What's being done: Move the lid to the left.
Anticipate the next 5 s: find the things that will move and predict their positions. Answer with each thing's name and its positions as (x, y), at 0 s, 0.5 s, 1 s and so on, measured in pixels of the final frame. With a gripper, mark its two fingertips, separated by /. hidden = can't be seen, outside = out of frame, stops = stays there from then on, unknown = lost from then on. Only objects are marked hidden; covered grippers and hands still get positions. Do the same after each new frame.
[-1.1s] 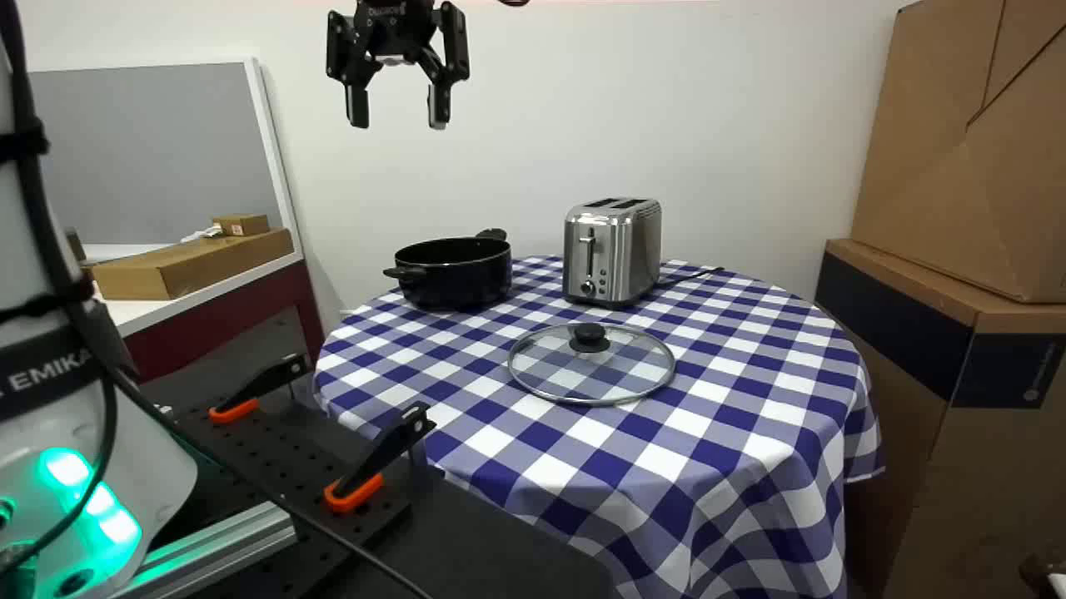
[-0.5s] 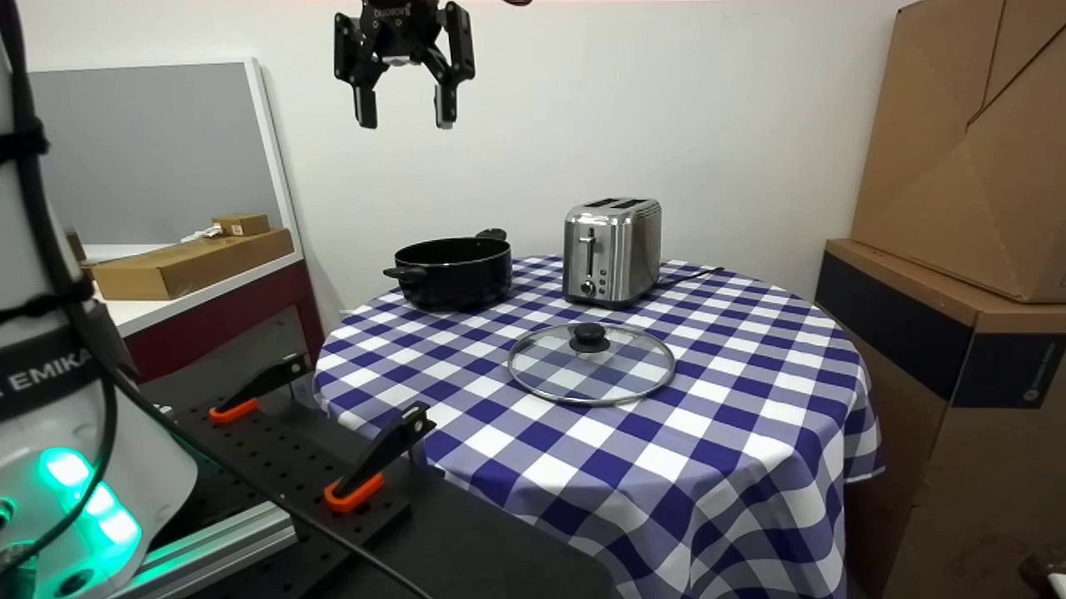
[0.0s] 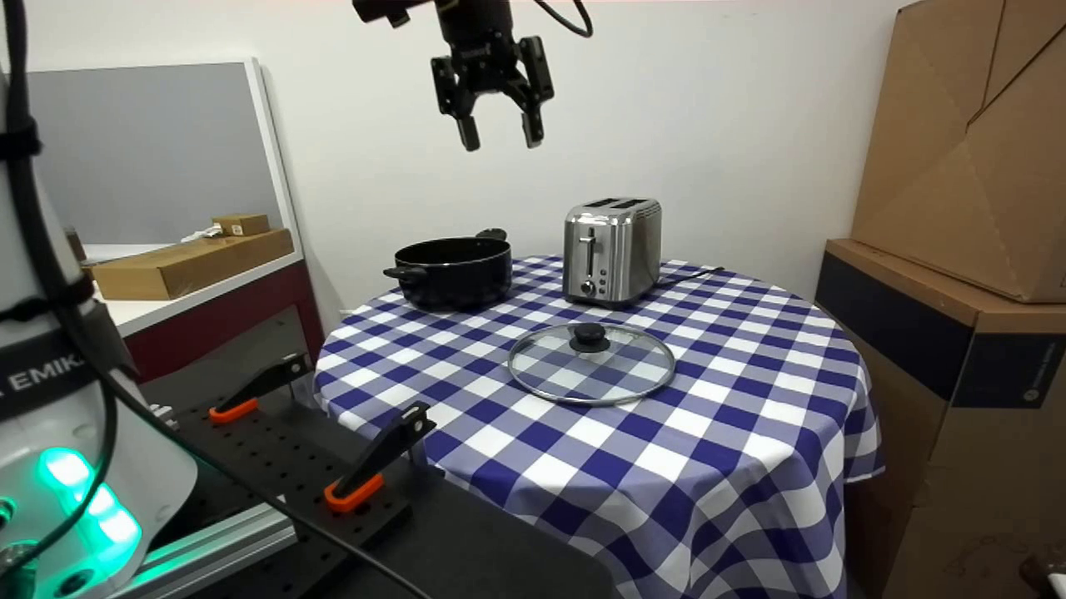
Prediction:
gripper: (535, 148)/(478, 152) (624, 219)/(570, 216) (649, 269)/(600, 260) (633, 312)/(585, 302) (616, 333)/(573, 326) (607, 337)/(587, 335) (602, 338)/(592, 336) (607, 329)/(567, 324) (627, 335)/(573, 332) (608, 347)/(579, 345) (599, 338)/(571, 336)

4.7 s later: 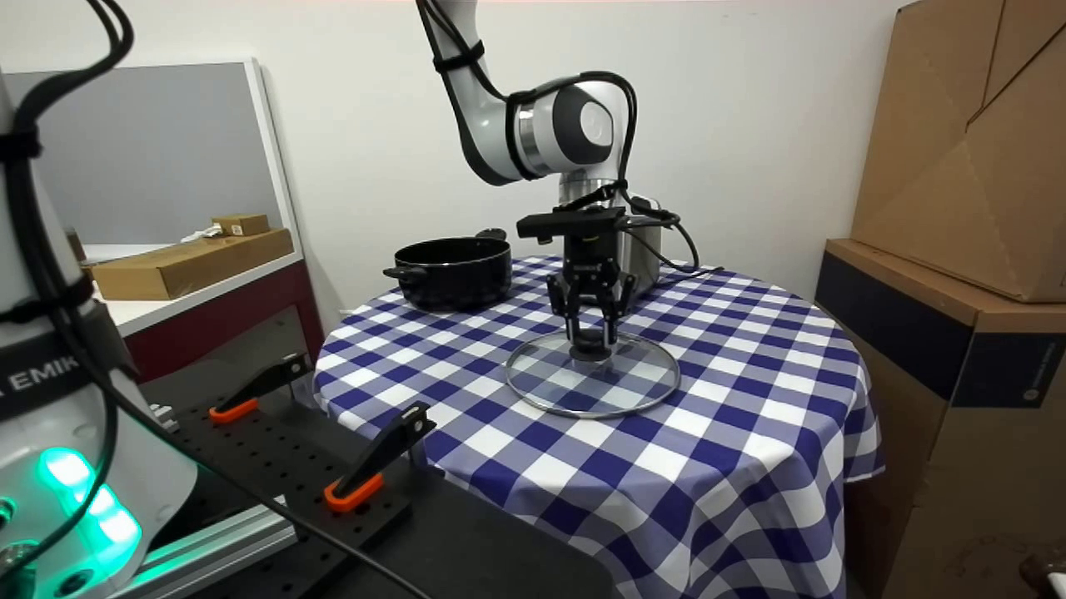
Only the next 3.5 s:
glass lid with black knob: (593, 373) (575, 337) (556, 306) (525, 309) (498, 325) (496, 342) (503, 347) (505, 346)
gripper: (608, 347)/(579, 345) (592, 322)/(564, 321) (574, 279)/(545, 279) (544, 287)/(515, 286) (509, 298)/(481, 298) (512, 325)/(485, 327) (523, 323)/(490, 325) (519, 298)/(469, 293)

